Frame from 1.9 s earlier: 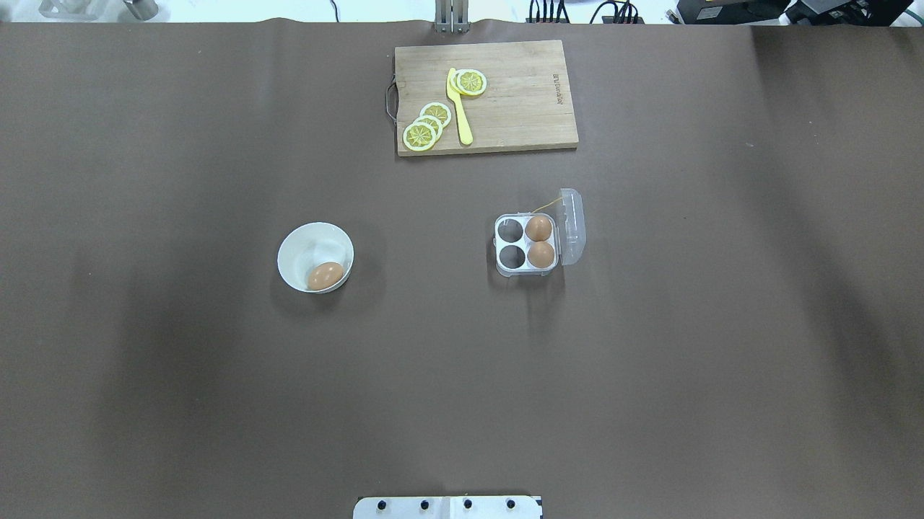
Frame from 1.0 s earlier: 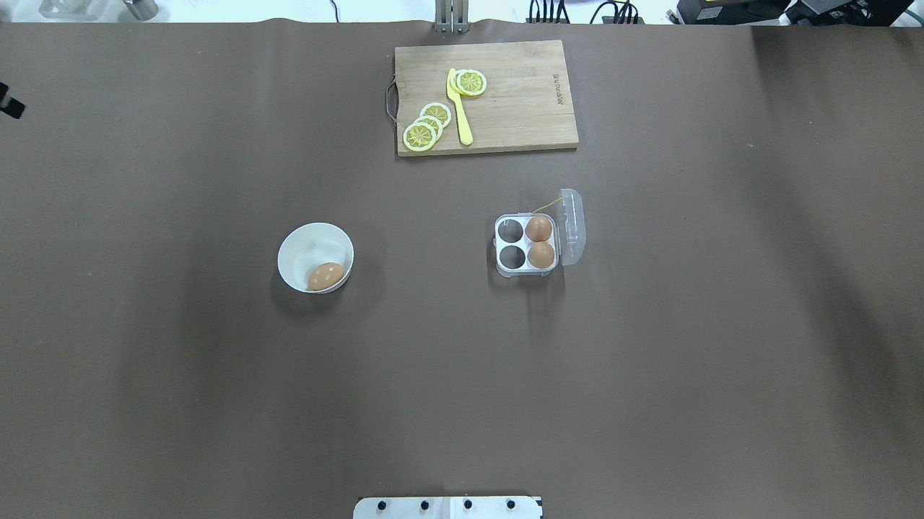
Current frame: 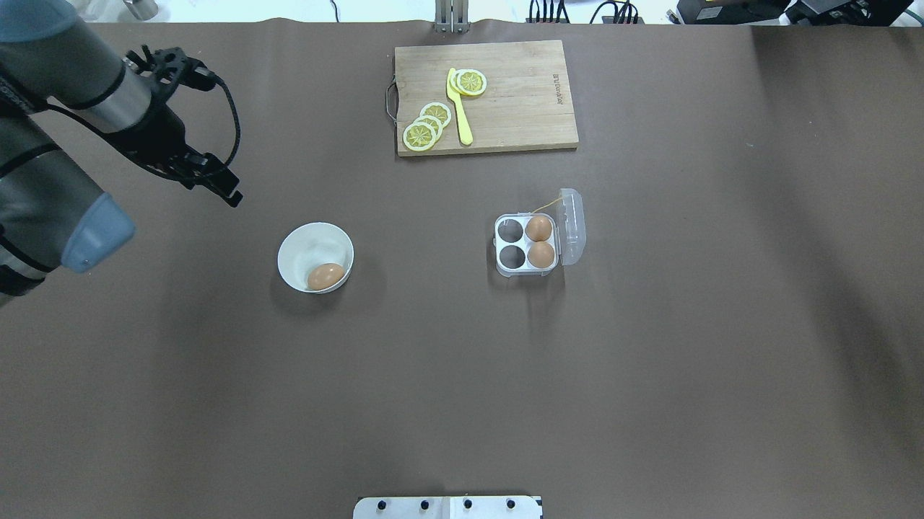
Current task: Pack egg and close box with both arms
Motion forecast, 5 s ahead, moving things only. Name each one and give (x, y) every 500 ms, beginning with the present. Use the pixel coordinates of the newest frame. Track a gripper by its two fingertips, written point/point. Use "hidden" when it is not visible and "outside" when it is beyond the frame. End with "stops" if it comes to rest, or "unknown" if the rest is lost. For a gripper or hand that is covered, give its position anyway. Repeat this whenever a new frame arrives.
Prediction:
brown egg: (326, 275) (326, 275) (326, 275) (326, 275) (326, 275) (323, 276) (319, 279) (319, 280) (317, 279) (312, 261) (327, 236)
robot's left gripper: (195, 185)/(237, 202) (253, 227)/(295, 238) (291, 240)/(327, 248) (299, 249)/(333, 257) (300, 254)/(332, 262) (307, 263)/(337, 272) (310, 271)/(337, 279) (313, 273)/(337, 280) (313, 273)/(336, 279) (307, 253)/(330, 259) (321, 226)/(344, 232)

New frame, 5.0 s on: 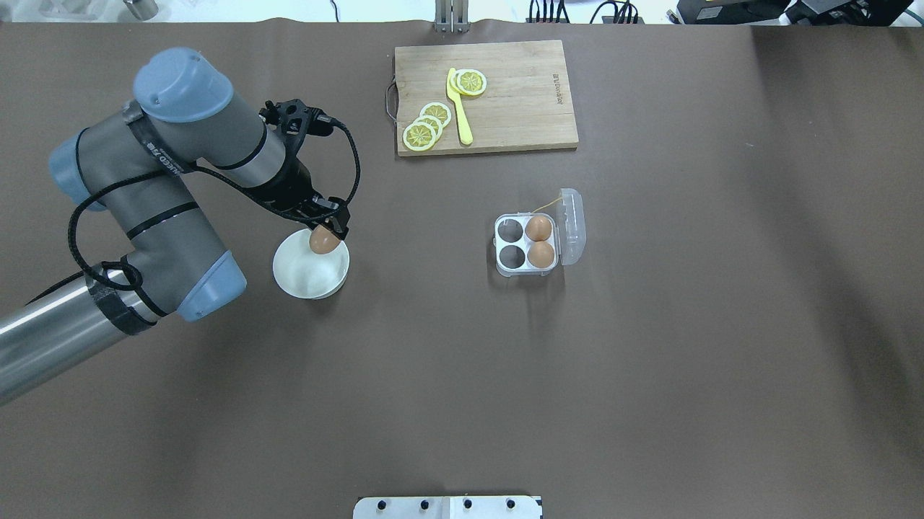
brown egg: (325, 238) (368, 196) (425, 163) (490, 187) (512, 221) (517, 230) (513, 259) stops
robot's left gripper: (319, 228)/(342, 234) (359, 185)/(384, 188) (416, 146)/(441, 143) (475, 174)/(500, 170) (503, 207)/(528, 205) (505, 215)/(531, 213) (492, 218)/(541, 214) (487, 216)/(535, 214) (440, 210)/(486, 207) (337, 159)/(380, 155) (226, 141)/(274, 147)

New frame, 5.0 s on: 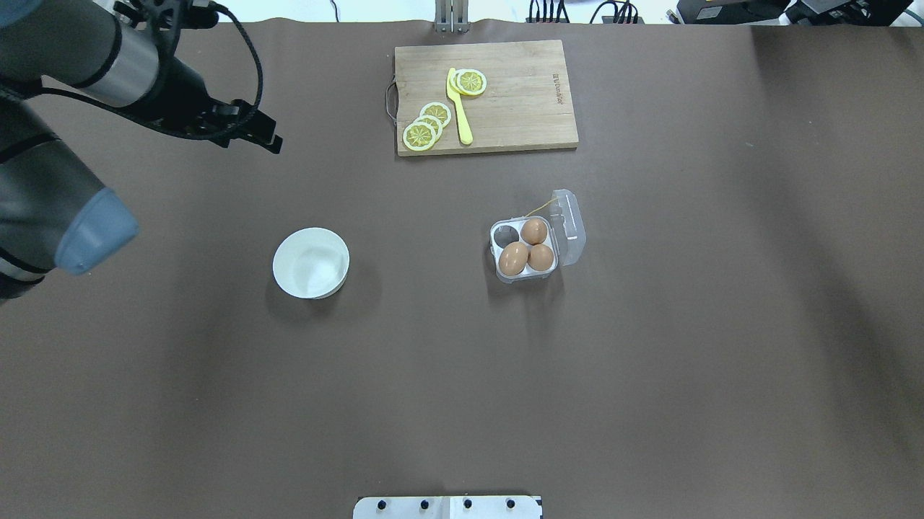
robot's left gripper: (232, 141)/(279, 146) (125, 126)/(171, 140) (79, 127)/(123, 141) (16, 140)/(58, 158) outside/(14, 177) outside/(5, 180) outside/(0, 187) outside outside outside outside
robot's right gripper: outside (873, 162)/outside (783, 171)/(831, 143) (700, 188)/(730, 167) (644, 189)/(665, 172) (602, 200)/(618, 183) (566, 221)/(582, 202) (550, 228)/(572, 204) (619, 188)/(656, 155) (753, 152)/(800, 126) (849, 143)/(904, 127)

